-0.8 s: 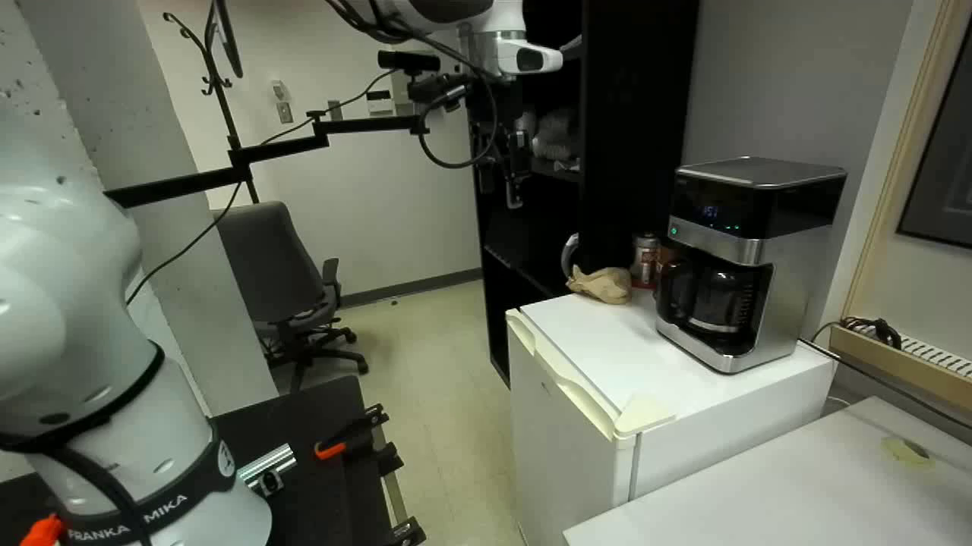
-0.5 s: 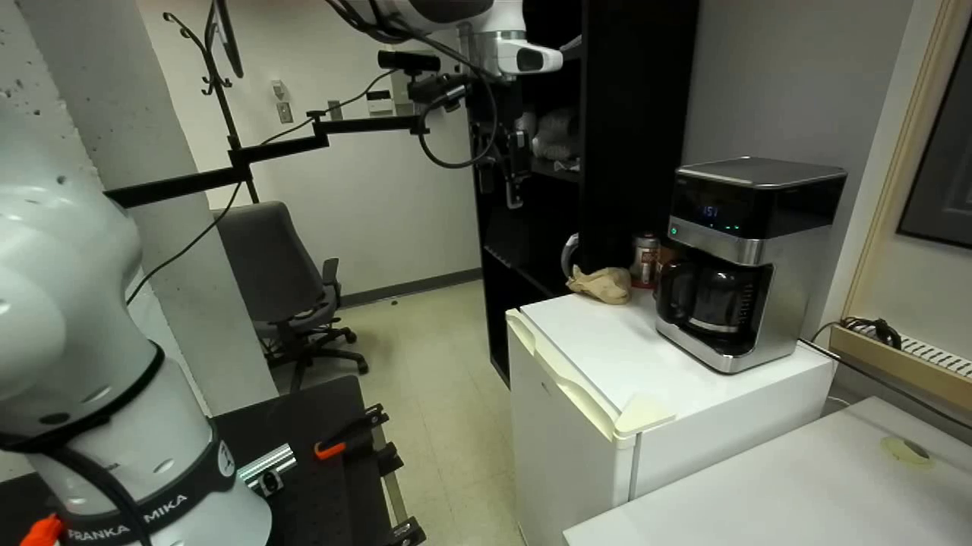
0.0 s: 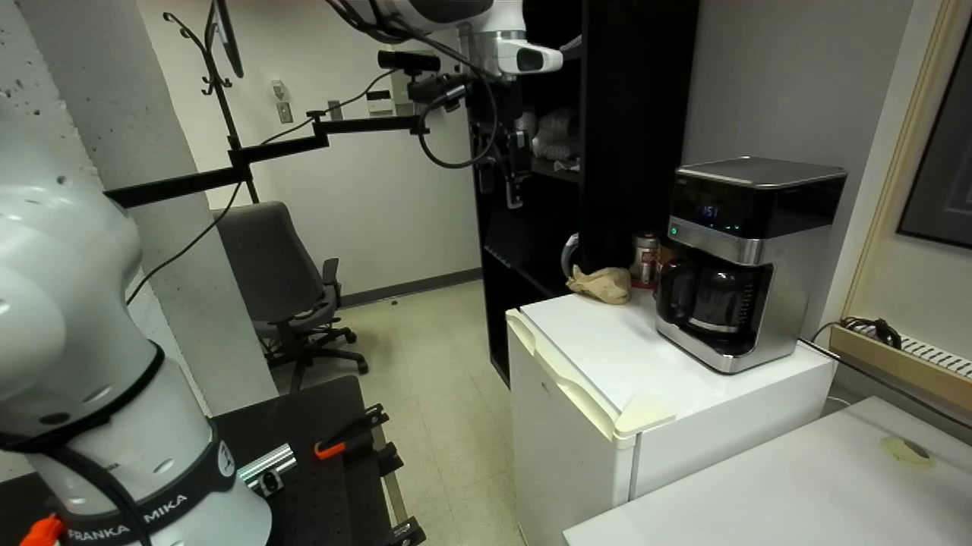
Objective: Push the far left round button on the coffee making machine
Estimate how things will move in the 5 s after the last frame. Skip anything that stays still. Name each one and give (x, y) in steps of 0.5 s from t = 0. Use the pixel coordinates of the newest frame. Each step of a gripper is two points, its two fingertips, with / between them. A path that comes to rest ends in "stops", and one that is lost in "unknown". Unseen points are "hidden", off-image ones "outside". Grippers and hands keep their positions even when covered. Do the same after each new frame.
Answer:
gripper: (513, 209)/(489, 195) (519, 215)/(495, 201) (540, 233)/(515, 217) (568, 242)/(541, 226) (588, 252)/(564, 237) (614, 254)/(603, 248) (636, 248)/(636, 248) (644, 240)/(643, 240) (652, 232)/(651, 232) (660, 233)/(660, 233) (666, 232)/(666, 232)

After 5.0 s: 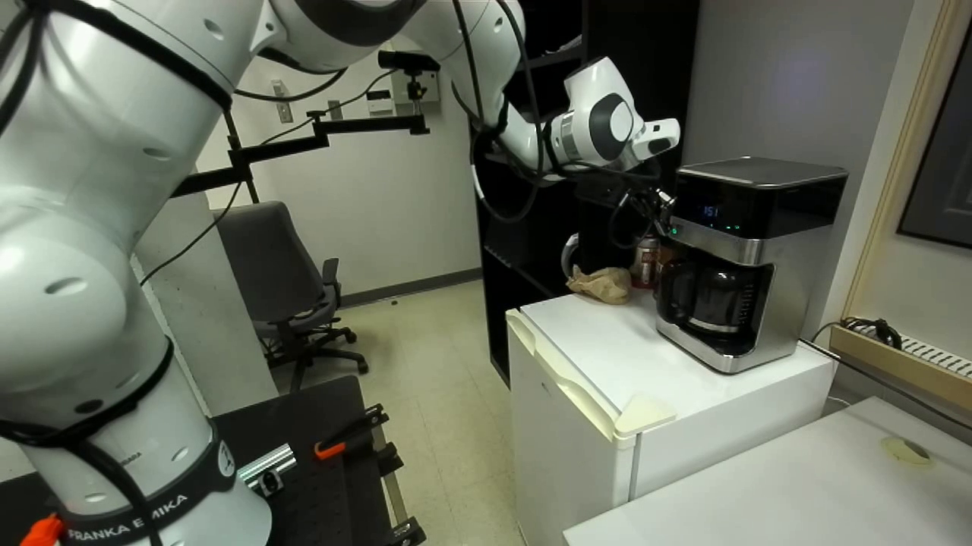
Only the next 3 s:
gripper: (666, 232)/(666, 232) (667, 232)/(667, 232) (667, 232)/(667, 232) (668, 233)/(667, 233) (675, 237)/(675, 237) (658, 252)/(658, 252) (639, 259)/(639, 258)

